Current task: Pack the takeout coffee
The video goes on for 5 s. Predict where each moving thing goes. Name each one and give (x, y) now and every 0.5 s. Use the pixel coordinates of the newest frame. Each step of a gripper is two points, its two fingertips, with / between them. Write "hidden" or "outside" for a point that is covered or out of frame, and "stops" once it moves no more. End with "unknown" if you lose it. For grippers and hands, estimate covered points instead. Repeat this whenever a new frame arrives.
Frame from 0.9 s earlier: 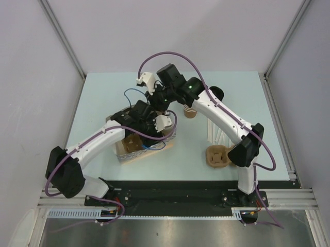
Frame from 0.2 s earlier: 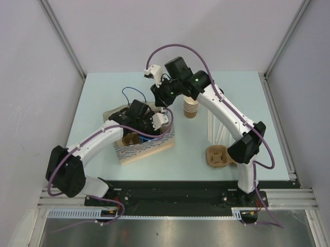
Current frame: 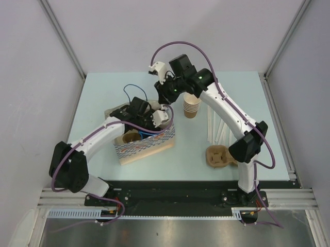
robot's left gripper: (151, 129)/(156, 142) (156, 128)/(160, 140) (154, 126)/(159, 140) (150, 126)/(157, 140) (150, 121)/(157, 135) (149, 115)/(157, 130) (146, 104)/(155, 121) (135, 93)/(148, 109) (100, 85)/(119, 95) (98, 85)/(116, 91) (98, 83)/(116, 88)
robot's right gripper: (159, 103)/(161, 100) (163, 101)/(165, 98) (164, 100)/(166, 98) (164, 100)/(166, 98) (165, 100)/(167, 97) (165, 100)/(167, 97) (164, 99)/(167, 96) (162, 96)/(165, 91) (154, 97)/(158, 90) (204, 98)/(208, 95) (239, 121)/(242, 121)

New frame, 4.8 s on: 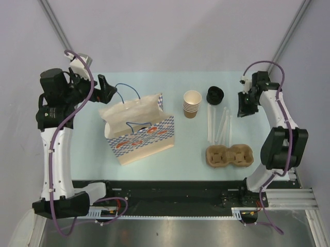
white wrapped straw: (230, 131) (230, 131) (231, 131) (236, 129) (246, 93) (198, 65) (164, 61) (151, 74) (139, 94) (140, 113) hidden
robot's left gripper: (98, 83)/(116, 88) (97, 85)/(115, 90) (96, 89)/(115, 92) (97, 89)/(115, 93) (95, 79)/(114, 83) (107, 26)/(125, 43) (153, 49)/(161, 63) (161, 65)/(161, 66) (148, 87)/(148, 87) (145, 116)/(145, 117) (136, 110)/(143, 119)
robot's right gripper: (238, 116)/(240, 116) (234, 123)/(238, 123) (229, 123)/(233, 123) (237, 120)/(237, 120) (256, 76)/(256, 76) (207, 27)/(207, 27) (167, 44)/(167, 44) (157, 54)/(157, 54) (174, 53)/(185, 45) (187, 57)/(200, 52) (187, 60)/(201, 55)

